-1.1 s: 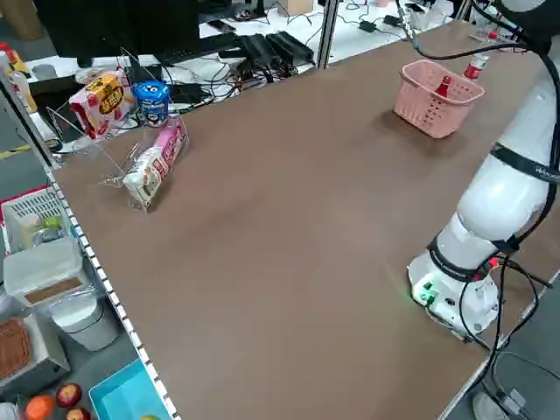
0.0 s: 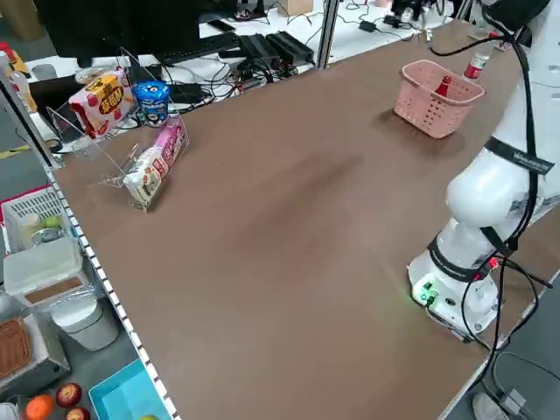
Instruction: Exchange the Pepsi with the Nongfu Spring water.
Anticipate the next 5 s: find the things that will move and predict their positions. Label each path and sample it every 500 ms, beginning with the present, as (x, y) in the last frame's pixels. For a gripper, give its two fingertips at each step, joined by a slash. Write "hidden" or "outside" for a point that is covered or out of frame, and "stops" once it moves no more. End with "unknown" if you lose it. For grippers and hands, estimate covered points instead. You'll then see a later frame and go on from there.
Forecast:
red cola bottle: (438, 102) (438, 102) (438, 102) (438, 102) (438, 102) (438, 102) (438, 102) (438, 102) (425, 84) (408, 62) (387, 53)
clear water bottle with red cap: (479, 61) (479, 61) (479, 61) (479, 61) (479, 61) (479, 61) (479, 61) (479, 61) (472, 55) (464, 47) (456, 46)
left gripper: (396, 22)/(414, 19) (419, 46)/(435, 41) (432, 63)/(446, 58) (436, 77)/(451, 72) (441, 83)/(452, 79) (443, 83)/(451, 80) (442, 84)/(451, 80) (442, 84)/(451, 80) (429, 63)/(437, 60) (412, 37)/(421, 34) (391, 26)/(400, 23)
right gripper: outside outside outside (485, 38)/(501, 36) (487, 38)/(498, 36) (488, 38)/(497, 37) (488, 38)/(497, 37) (488, 38)/(497, 37) (482, 30)/(491, 29) (474, 20)/(483, 20) (466, 18)/(475, 18)

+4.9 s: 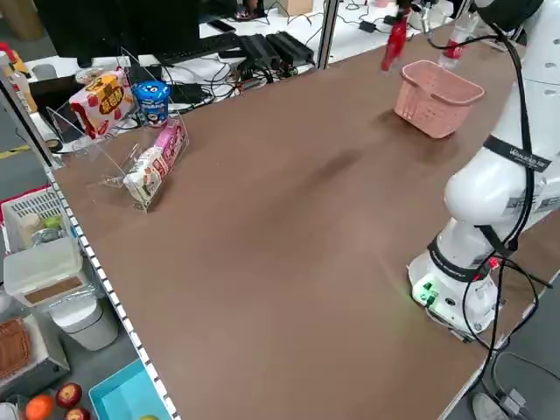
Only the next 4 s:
red cola bottle: (395, 45) (357, 88) (325, 125) (318, 132) (311, 139) stops
clear water bottle with red cap: (458, 41) (450, 66) (445, 86) (448, 89) stops
left gripper: (399, 17)/(408, 14) (357, 63)/(367, 60) (322, 102)/(333, 98) (315, 112)/(328, 107) (307, 121)/(323, 116) outside outside outside outside
right gripper: (468, 12)/(477, 13) (457, 39)/(466, 40) (448, 62)/(458, 61) (444, 65)/(457, 62) (441, 68)/(457, 62) outside outside outside outside

